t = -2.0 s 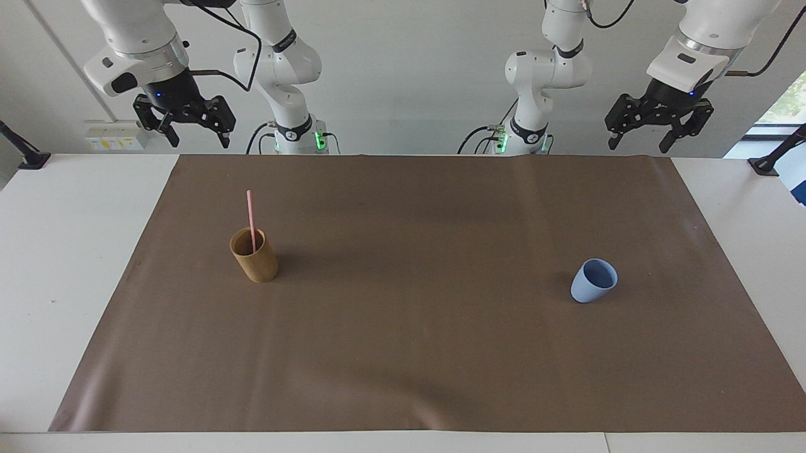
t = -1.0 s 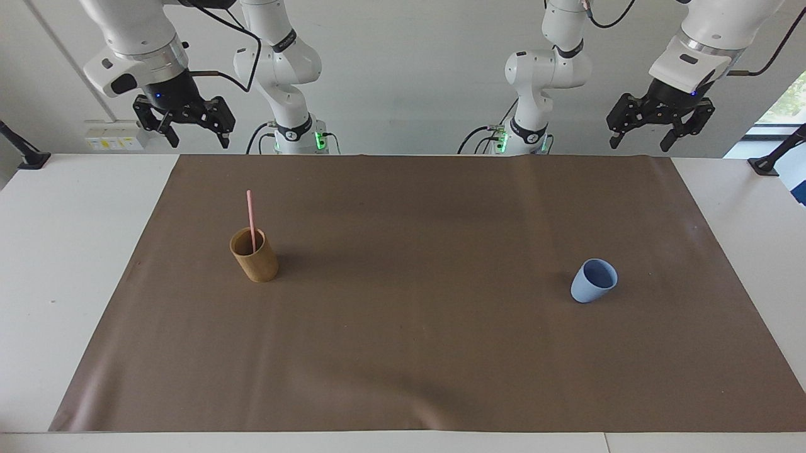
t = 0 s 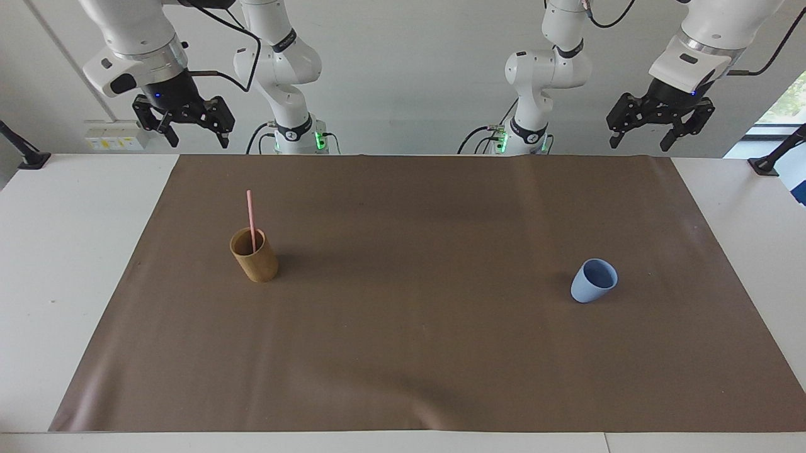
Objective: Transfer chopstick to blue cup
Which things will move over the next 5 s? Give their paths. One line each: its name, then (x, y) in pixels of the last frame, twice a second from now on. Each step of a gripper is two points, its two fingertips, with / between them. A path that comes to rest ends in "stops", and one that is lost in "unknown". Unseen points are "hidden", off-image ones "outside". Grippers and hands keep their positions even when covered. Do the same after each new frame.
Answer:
blue cup: (593, 281) (593, 281) (593, 281) (593, 281) (593, 281) (593, 281) (589, 279) (548, 259) (486, 247) (439, 235) (423, 231)
robot's left gripper: (616, 145)/(664, 147) (618, 146)/(666, 149) (623, 179)/(671, 181) (623, 241)/(666, 244) (609, 264)/(648, 267) (597, 282)/(626, 283) (605, 282)/(606, 282) (563, 261)/(565, 261) (463, 242)/(465, 242) (433, 233)/(434, 233) (423, 231)/(447, 234)

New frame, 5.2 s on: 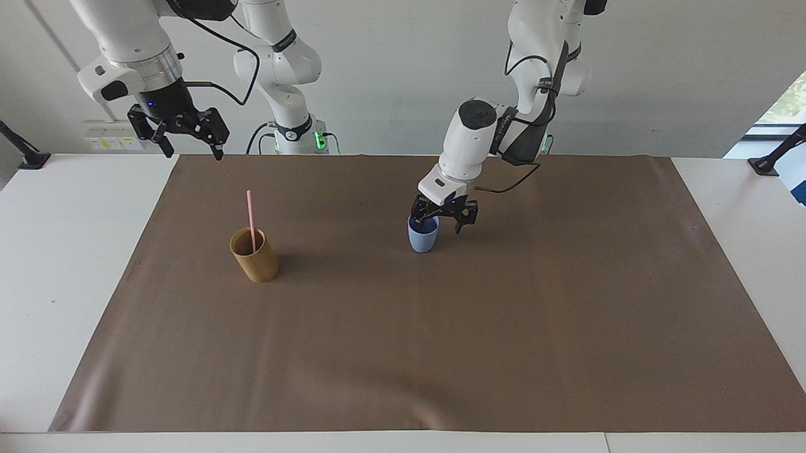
pink chopstick: (253, 232) (253, 232) (253, 232) (253, 232) (254, 232) (253, 226) (250, 211) (306, 195) (370, 179) (418, 182) (432, 187)
robot's left gripper: (421, 229)/(454, 232) (472, 220)/(508, 223) (553, 199)/(596, 203) (599, 161)/(648, 164) (608, 159)/(656, 162) stops
robot's right gripper: (173, 154)/(219, 156) (199, 181)/(240, 184) (224, 211)/(261, 213) (236, 209)/(264, 211) (254, 208)/(257, 208) (247, 200)/(251, 200) (248, 168)/(251, 168) (300, 147)/(302, 148) (376, 140)/(378, 141) (428, 146)/(430, 148) (440, 160)/(442, 162)

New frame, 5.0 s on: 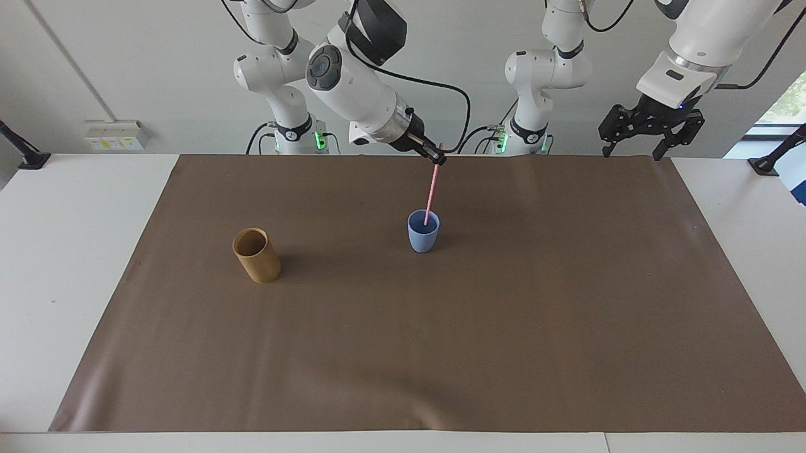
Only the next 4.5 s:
pink chopstick: (432, 187) (427, 190) (423, 199) (424, 208) stops
robot's right gripper: (440, 160)/(442, 161) (432, 168)/(434, 170) (432, 180)/(436, 185) (406, 180)/(428, 198) (362, 191)/(394, 203) (283, 191)/(321, 196) (226, 176)/(267, 185) (196, 143)/(239, 152) (183, 144)/(229, 147) (184, 146)/(230, 149)

